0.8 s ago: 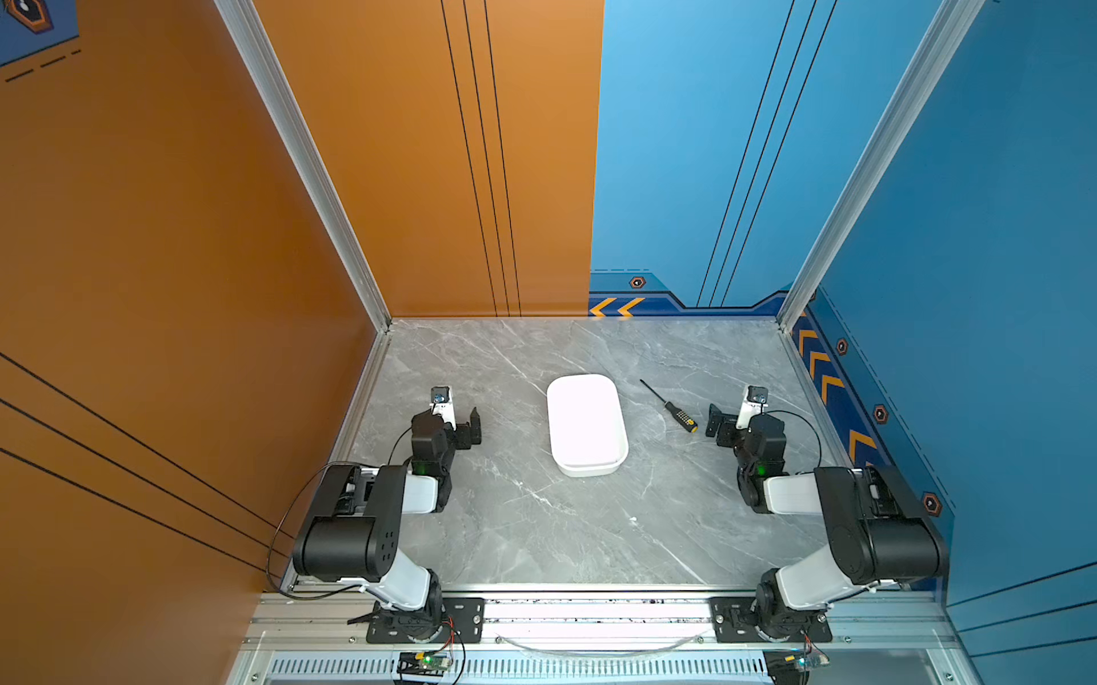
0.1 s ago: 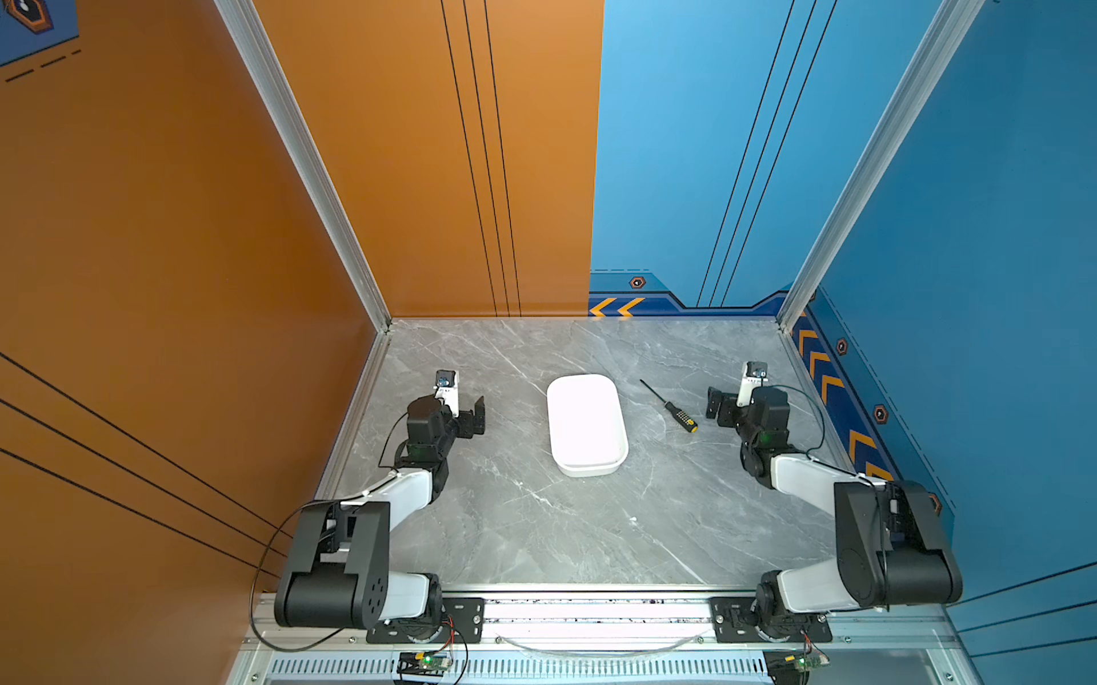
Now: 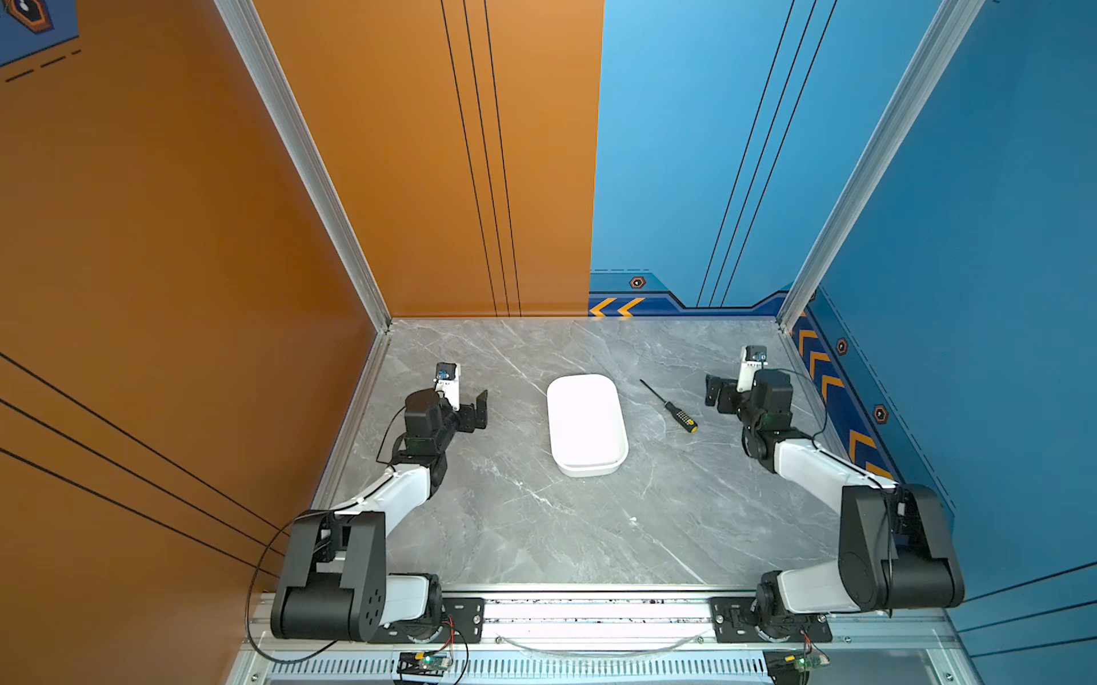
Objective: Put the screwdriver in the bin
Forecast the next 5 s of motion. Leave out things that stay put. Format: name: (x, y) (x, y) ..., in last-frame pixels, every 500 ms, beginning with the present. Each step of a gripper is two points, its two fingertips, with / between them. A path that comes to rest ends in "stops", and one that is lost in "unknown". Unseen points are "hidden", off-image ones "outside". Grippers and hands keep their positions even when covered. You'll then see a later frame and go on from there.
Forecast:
black and yellow screwdriver: (670, 408) (670, 408) (670, 408) (670, 408) (670, 408) (672, 408) (672, 404) (650, 391) (611, 394) (588, 424) (587, 431)
left gripper: (485, 390)/(485, 402) (509, 397)/(505, 407) (533, 404)/(524, 411) stops
right gripper: (706, 390)/(708, 375) (684, 404)/(689, 387) (662, 418)/(670, 399) (663, 415)/(674, 399) (667, 416)/(680, 403) (671, 418)/(683, 409) (670, 415)/(680, 411) (646, 405)/(657, 402) (604, 410)/(616, 409) (583, 441)/(595, 441) (582, 448)/(594, 448)

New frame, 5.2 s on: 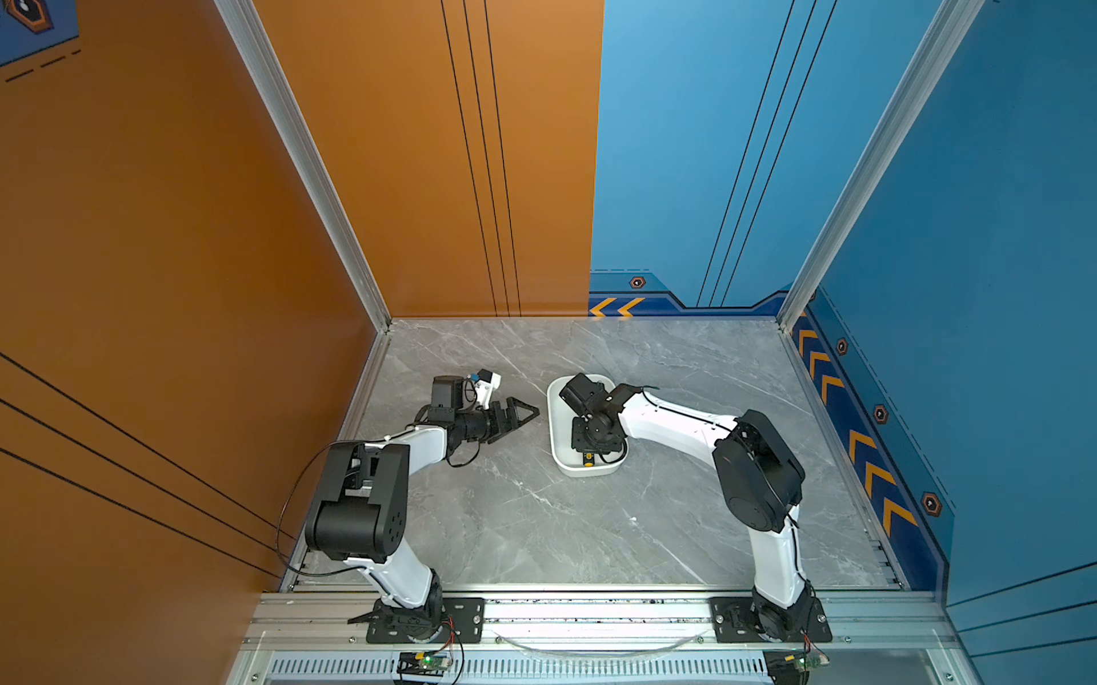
left gripper: (540, 409)/(531, 416) (537, 408)/(528, 414) (532, 403)/(523, 411) (513, 397)/(507, 409) (502, 402)/(499, 414) (483, 410)/(483, 422) stops
right gripper: (581, 450)/(593, 450) (581, 454)/(595, 454) (579, 439)/(598, 439) (660, 408)/(658, 390) (716, 438)/(722, 420) (718, 432)/(725, 413) (713, 428)/(718, 409) stops

